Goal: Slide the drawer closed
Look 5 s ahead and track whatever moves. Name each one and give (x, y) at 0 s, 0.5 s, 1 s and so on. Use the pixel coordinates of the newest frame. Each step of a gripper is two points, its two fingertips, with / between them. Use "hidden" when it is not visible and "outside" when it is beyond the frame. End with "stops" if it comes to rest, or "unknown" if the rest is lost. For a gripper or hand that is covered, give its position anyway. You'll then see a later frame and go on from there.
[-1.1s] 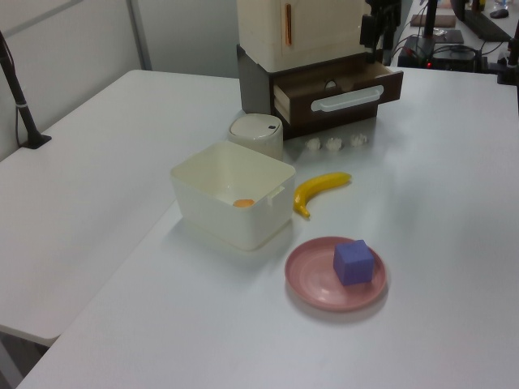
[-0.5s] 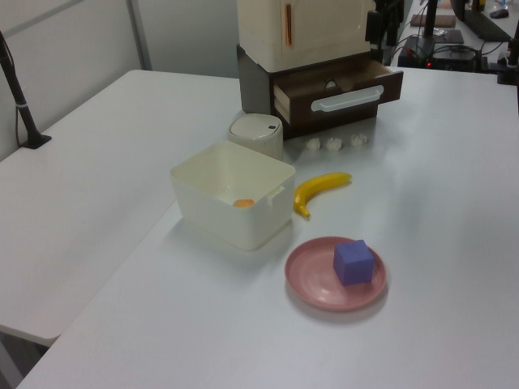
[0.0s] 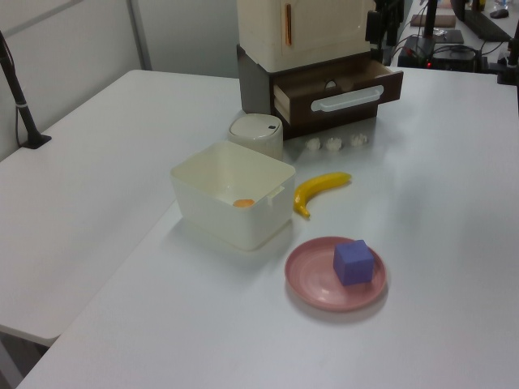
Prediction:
brown drawer with white handle: (337, 89) (337, 89) (337, 89) (337, 89) (337, 89) (335, 87) (328, 80) (321, 74) stops
gripper: (390, 46)/(375, 58) (389, 48)/(375, 61) (385, 63)/(379, 67) (387, 71)/(381, 73) (370, 99)/(363, 100) (356, 109)/(350, 111) (349, 97)/(343, 99) (346, 87)/(339, 88) (347, 83)/(339, 85) (366, 91)/(356, 98) (388, 46)/(375, 57)

